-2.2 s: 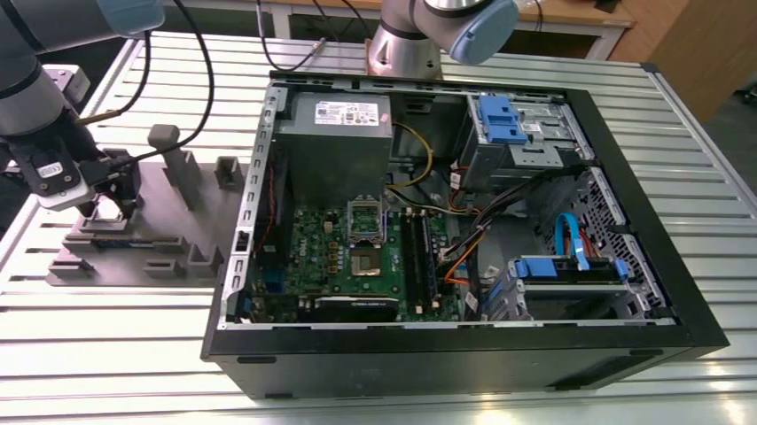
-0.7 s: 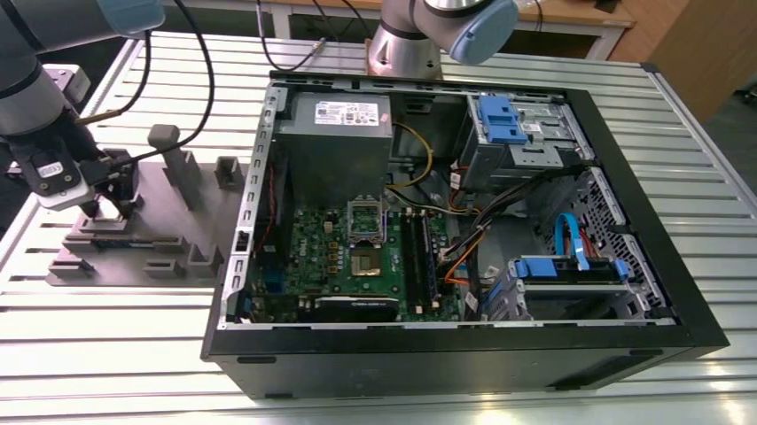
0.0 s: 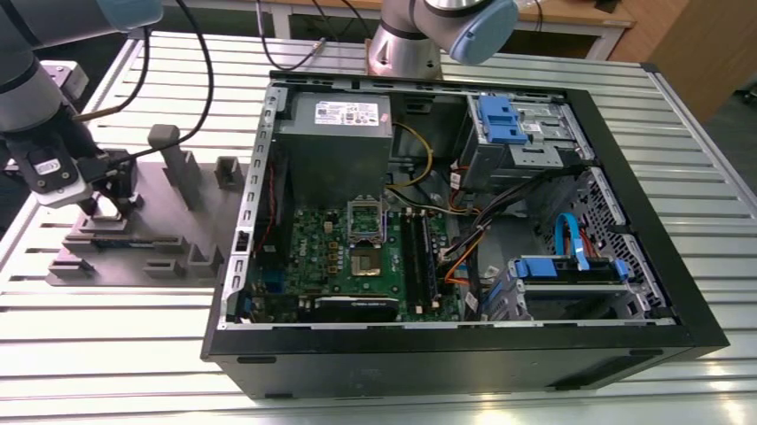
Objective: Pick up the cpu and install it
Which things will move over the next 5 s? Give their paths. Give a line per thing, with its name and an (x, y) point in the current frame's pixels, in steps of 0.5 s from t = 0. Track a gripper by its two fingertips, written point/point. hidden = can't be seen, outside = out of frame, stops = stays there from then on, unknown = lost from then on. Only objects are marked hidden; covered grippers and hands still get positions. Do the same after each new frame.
square silver CPU chip: (106, 209) (104, 206) (102, 204) (102, 202) (101, 201) (100, 200) stops

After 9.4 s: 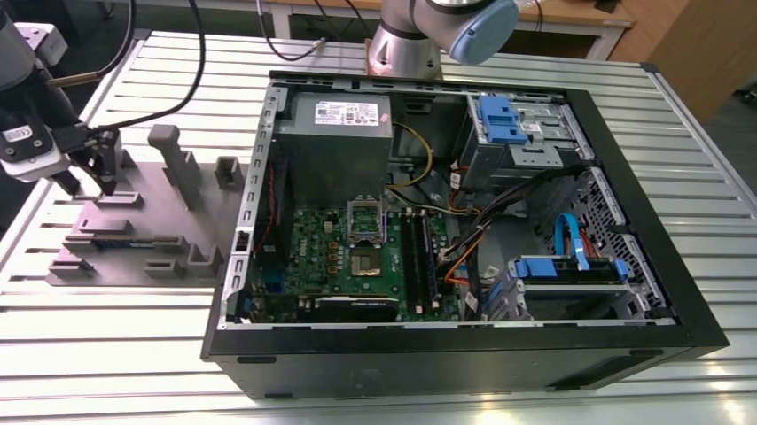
square silver CPU chip: (89, 188) (85, 183) (81, 179) (77, 175) (74, 171) (69, 164) (64, 157) (58, 150) (51, 142) (44, 133) (36, 124)
gripper: (115, 197)/(84, 198) (113, 196)/(82, 196) (110, 192)/(79, 193) (107, 187)/(75, 188) (102, 181)/(69, 182) (97, 175)/(63, 175) (92, 169)/(58, 169) (86, 162)/(51, 162) (80, 154)/(44, 154) (73, 145)/(36, 145) (67, 137)/(29, 137)

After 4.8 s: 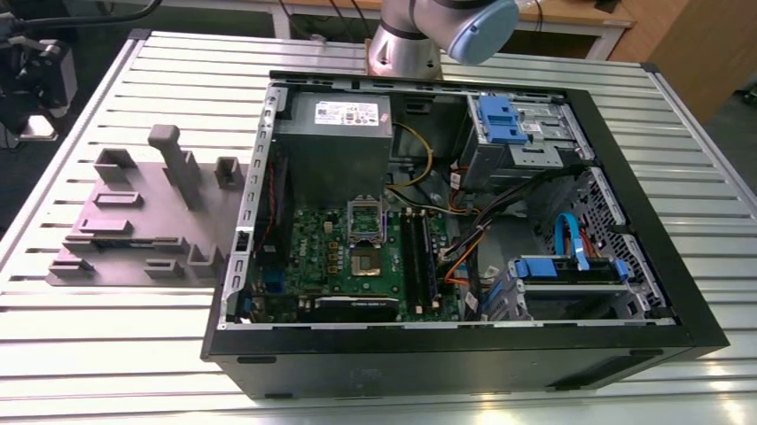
square silver CPU chip: (39, 127) (31, 118) (24, 108) (17, 99) (14, 97) (19, 97) (25, 97) (31, 97) (37, 97) (43, 98) (50, 98)
gripper: (69, 140)/(32, 140) (64, 134)/(26, 134) (57, 124)/(17, 124) (48, 113)/(7, 113) (46, 111)/(5, 111) (48, 111)/(6, 111) (57, 111)/(16, 111) (63, 111)/(22, 111) (70, 112)/(30, 111) (76, 112)/(36, 112) (81, 112)/(40, 112)

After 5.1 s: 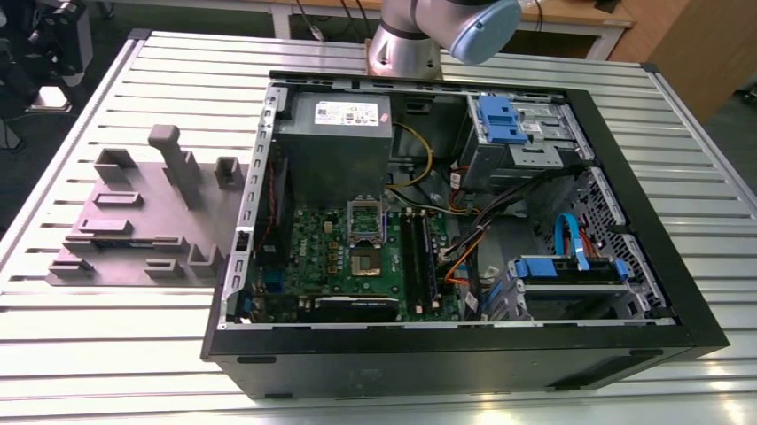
square silver CPU chip: (51, 98) (57, 98) (63, 99) (69, 99) (75, 99) (81, 99) (89, 99) (97, 99) (107, 100) (115, 100) (119, 100)
gripper: (81, 112)/(41, 112) (86, 112)/(46, 112) (92, 112)/(52, 112) (98, 112)/(59, 112) (104, 112)/(65, 112) (110, 112)/(71, 112) (117, 113)/(77, 112) (124, 113)/(84, 113) (134, 113)/(95, 113) (142, 113)/(103, 113) (145, 113)/(107, 113)

